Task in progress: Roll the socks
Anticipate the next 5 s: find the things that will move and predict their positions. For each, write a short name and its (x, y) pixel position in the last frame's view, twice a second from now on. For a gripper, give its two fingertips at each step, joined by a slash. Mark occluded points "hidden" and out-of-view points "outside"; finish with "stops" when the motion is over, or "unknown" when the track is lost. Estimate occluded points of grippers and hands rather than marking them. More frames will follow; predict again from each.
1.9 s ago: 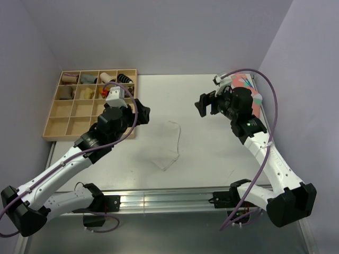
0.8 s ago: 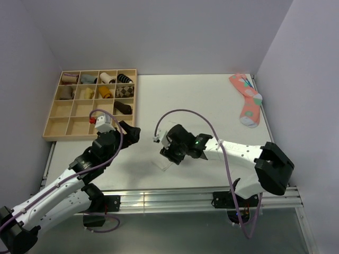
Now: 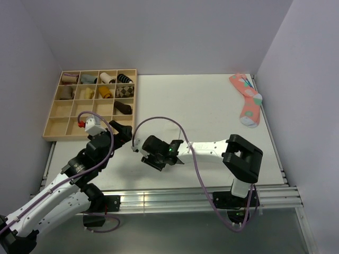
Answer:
white sock: (168, 146) (168, 146) (169, 144) (172, 142) (174, 143) (176, 144) stops
robot's left gripper: (115, 134)/(130, 126) (114, 134)/(128, 126) (113, 135)/(127, 127) (118, 134)/(132, 127) (139, 135)/(149, 134) (159, 148)/(166, 151) (167, 152)/(174, 157) (166, 155)/(173, 160) (168, 156)/(173, 159) (173, 155)/(173, 155) (175, 154)/(175, 154)
robot's right gripper: (155, 166)/(157, 161) (156, 167)/(158, 162) (158, 162)/(159, 160) (165, 156)/(165, 155) (172, 161)/(172, 161) (175, 162)/(175, 162) (176, 162)/(176, 162) (176, 161)/(176, 161) (177, 161)/(177, 161) (177, 160)/(177, 160) (178, 153)/(180, 151)

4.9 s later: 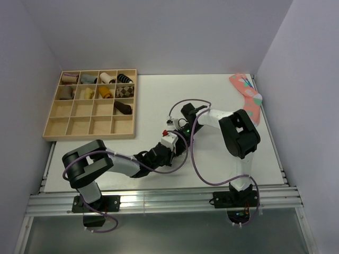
robot's left gripper: (175, 154)/(175, 154) (176, 154)/(176, 154) (178, 153)/(178, 153) (179, 153)/(179, 153) (179, 153)/(179, 153) (180, 153)/(180, 153) (180, 153)/(180, 153) (176, 155)/(177, 155) (172, 153)/(178, 157) (176, 153)/(182, 157) (178, 150)/(183, 154)
robot's right gripper: (177, 155)/(179, 154) (187, 141)/(189, 139) (193, 146)/(196, 142) (188, 159)/(191, 152) (187, 157)/(190, 151) (189, 158)/(191, 154) (191, 156)/(191, 156) (191, 155)/(191, 155) stops

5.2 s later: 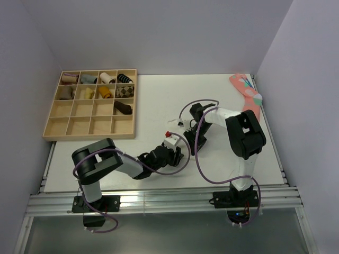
white sock: (183, 141) (183, 141) (185, 141) (189, 144) (191, 146) stops
robot's left gripper: (178, 151)/(183, 154) (180, 151)/(183, 153) (184, 152)/(184, 152) (185, 157)/(185, 157) (187, 161)/(187, 161) (186, 161)/(186, 161) (189, 160)/(189, 160) stops
robot's right gripper: (193, 155)/(193, 155) (193, 155)/(193, 155) (194, 154)/(195, 154) (197, 143)/(199, 141) (203, 147)/(205, 144) (201, 151)/(203, 147) (199, 167)/(199, 163) (199, 164)/(198, 161) (200, 164)/(200, 161) (200, 164)/(200, 157) (201, 161)/(201, 154)

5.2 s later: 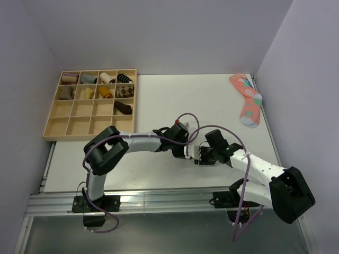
robot's left gripper: (190, 158)/(190, 158) (190, 158)/(190, 158) (189, 158)/(189, 158) (190, 158)/(190, 158) (190, 158)/(190, 158) (189, 158)/(189, 158) (183, 155)/(184, 154) (184, 151)/(188, 152) (188, 153)/(193, 157) (193, 154)/(198, 159) (196, 153)/(201, 158)

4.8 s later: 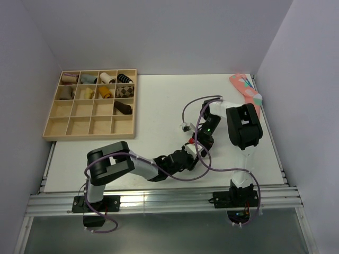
white sock: (196, 143) (197, 143) (198, 143) (200, 143) (200, 143) (201, 143) stops
robot's left gripper: (195, 153)/(200, 158) (197, 153)/(201, 158) (202, 155)/(203, 156) (204, 155)/(204, 156) (203, 156)/(204, 156) (204, 156)/(205, 156) (205, 158)/(205, 158) (202, 158)/(202, 158) (200, 158)/(200, 158) stops
robot's right gripper: (203, 156)/(203, 156) (203, 156)/(203, 156) (205, 156)/(205, 154) (206, 144)/(209, 142) (208, 140)/(213, 136) (208, 142)/(210, 140) (205, 142)/(208, 139) (210, 129)/(215, 126) (215, 146)/(218, 140) (214, 155)/(215, 147) (209, 165)/(208, 156)

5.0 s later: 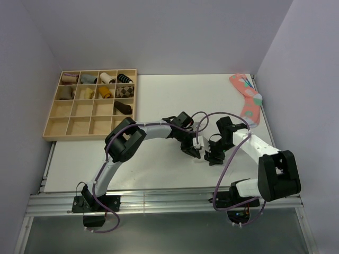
robot's left gripper: (199, 158)/(199, 158) (198, 158)/(199, 158) (198, 157)/(198, 157) (194, 156)/(195, 155) (182, 149)/(185, 148) (184, 150)/(189, 152) (190, 153)/(195, 157) (194, 149)/(199, 155) (193, 149)/(198, 156) (195, 150)/(196, 153) (194, 152)/(197, 156)
robot's right gripper: (209, 165)/(208, 156) (208, 162)/(206, 154) (207, 161)/(206, 155) (205, 157)/(205, 155) (204, 157)/(204, 155) stops

